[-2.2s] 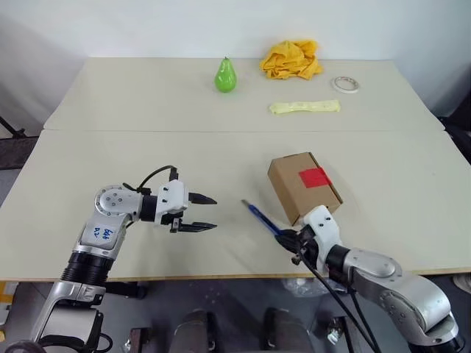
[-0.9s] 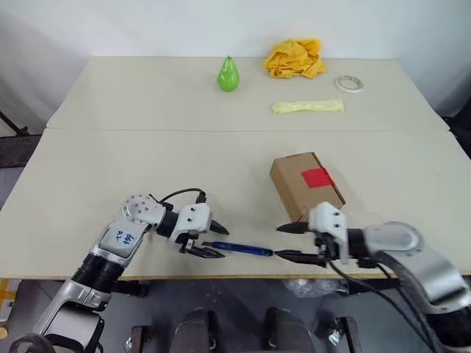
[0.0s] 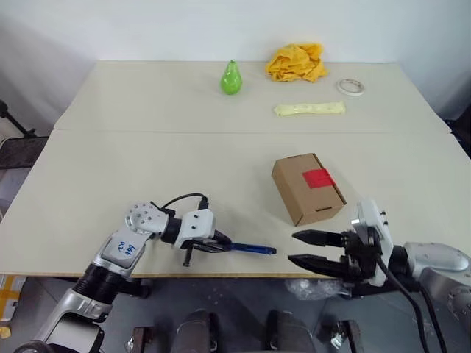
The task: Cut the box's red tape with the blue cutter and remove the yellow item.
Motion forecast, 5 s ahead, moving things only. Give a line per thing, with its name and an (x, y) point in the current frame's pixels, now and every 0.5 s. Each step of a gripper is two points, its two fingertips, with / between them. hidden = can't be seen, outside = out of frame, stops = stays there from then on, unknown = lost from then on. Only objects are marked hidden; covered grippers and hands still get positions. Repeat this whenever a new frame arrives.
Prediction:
blue cutter: (241, 248) (249, 238) (252, 229) (254, 232) (276, 226) (355, 195) (365, 165) (349, 161) (350, 160) (353, 164) (351, 170)
cardboard box with red tape: (307, 188) (307, 188) (307, 188) (307, 188) (309, 189) (316, 189) stops
left gripper: (232, 243)/(230, 249) (241, 233)/(239, 239) (245, 224)/(243, 232) (247, 223)/(245, 235) (238, 208)/(234, 224) (234, 191)/(232, 194) (311, 164)/(310, 167) (316, 174)/(314, 176) stops
right gripper: (291, 235)/(287, 257) (279, 231)/(276, 241) (267, 231)/(268, 234) (266, 234)/(266, 237) (289, 228)/(289, 231) (373, 199)/(371, 203) (382, 167)/(379, 172) (361, 160)/(358, 165) (363, 160)/(360, 165) (367, 164)/(364, 169) (367, 170)/(364, 174)

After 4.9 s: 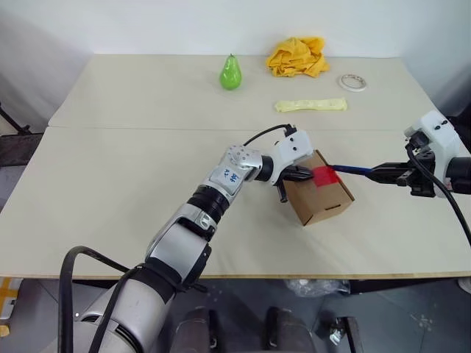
blue cutter: (352, 170) (347, 168) (354, 181) (364, 209) (373, 161) (364, 182) (366, 190) (373, 207) (409, 171) (394, 194) (386, 194)
cardboard box with red tape: (316, 187) (314, 188) (317, 190) (319, 192) (319, 192) (319, 192) (319, 192) (319, 192) (310, 190) (310, 190) (304, 190)
left gripper: (314, 174)/(313, 176) (313, 175)/(312, 178) (317, 178)/(316, 181) (322, 181)/(320, 184) (322, 181)/(320, 184) (321, 181)/(319, 184) (321, 181)/(319, 184) (322, 181)/(320, 184) (292, 182)/(290, 184) (252, 195)/(250, 198) (269, 197)/(267, 200)
right gripper: (368, 171)/(365, 175) (361, 166)/(359, 171) (368, 181)/(364, 187) (384, 215)/(378, 222) (387, 171)/(382, 176) (378, 188)/(372, 194) (383, 198)/(377, 204) (389, 213)/(383, 220) (428, 180)/(421, 185) (397, 188)/(385, 193) (335, 190)/(333, 193)

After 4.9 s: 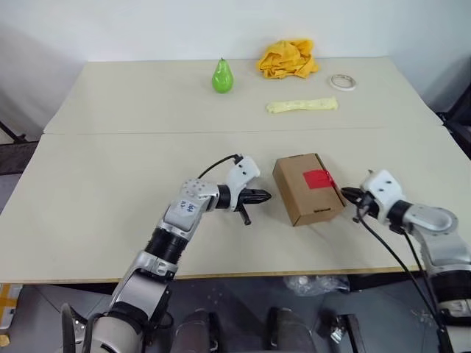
cardboard box with red tape: (310, 190) (281, 191) (250, 213) (249, 217) (249, 217) (249, 217) (254, 217) (252, 217) (249, 218) (245, 218) (268, 213)
left gripper: (272, 195)/(270, 198) (257, 205)/(255, 207) (225, 223)/(224, 226) (216, 218)/(214, 221) (241, 206)/(239, 209) (249, 209)/(247, 212) (248, 209)/(247, 212) (245, 210)/(243, 213) (242, 211)/(240, 214) (237, 212)/(235, 215) (254, 211)/(253, 214)
right gripper: (342, 189)/(341, 192) (305, 194)/(304, 198) (275, 213)/(274, 217) (287, 221)/(283, 230) (288, 190)/(271, 204) (287, 194)/(269, 210) (296, 198)/(278, 218) (284, 201)/(272, 217) (269, 204)/(263, 213) (255, 207)/(254, 211) (278, 199)/(278, 203)

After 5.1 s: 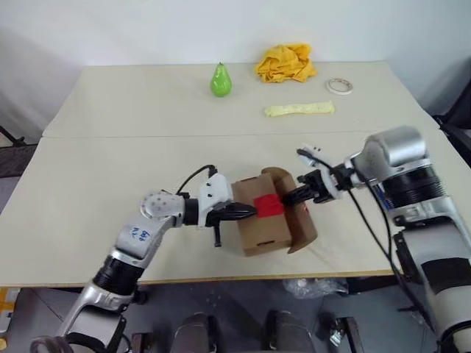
cardboard box with red tape: (272, 212) (310, 193) (297, 194) (299, 194) (303, 195) (302, 202) (297, 206) (299, 197) (308, 196) stops
yellow plush toy: hidden hidden hidden hidden (272, 199) (267, 203) (263, 208) (257, 206) (263, 204) (264, 204) (256, 190)
left gripper: (258, 210)/(256, 213) (283, 188)/(281, 191) (258, 201)/(257, 204) (263, 190)/(261, 193) (278, 196)/(277, 199) (264, 204)/(263, 207) (251, 207)/(249, 210) (184, 185)/(197, 208) (165, 196)/(177, 222) (276, 191)/(273, 219) (263, 184)/(260, 201)
right gripper: (283, 198)/(283, 201) (318, 176)/(321, 179) (294, 174)/(297, 176) (297, 175)/(300, 177) (308, 173)/(311, 175) (324, 184)/(327, 186) (318, 189)/(321, 191) (368, 143)/(354, 173) (375, 179)/(369, 229) (369, 194)/(357, 242) (362, 191)/(347, 238)

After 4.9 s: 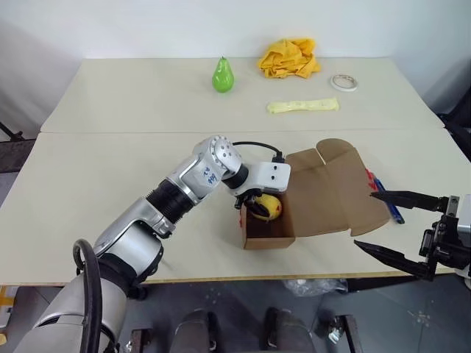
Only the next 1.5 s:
blue cutter: (381, 196) (373, 192) stops
yellow plush toy: (265, 204) (223, 138) (143, 164) (118, 200)
left gripper: (272, 197)/(269, 215) (224, 133)/(225, 141) (126, 166)/(137, 176) (73, 211)/(98, 227)
right gripper: (369, 194)/(353, 241) (333, 181)/(320, 227) (306, 176)/(297, 220) (305, 176)/(299, 218)

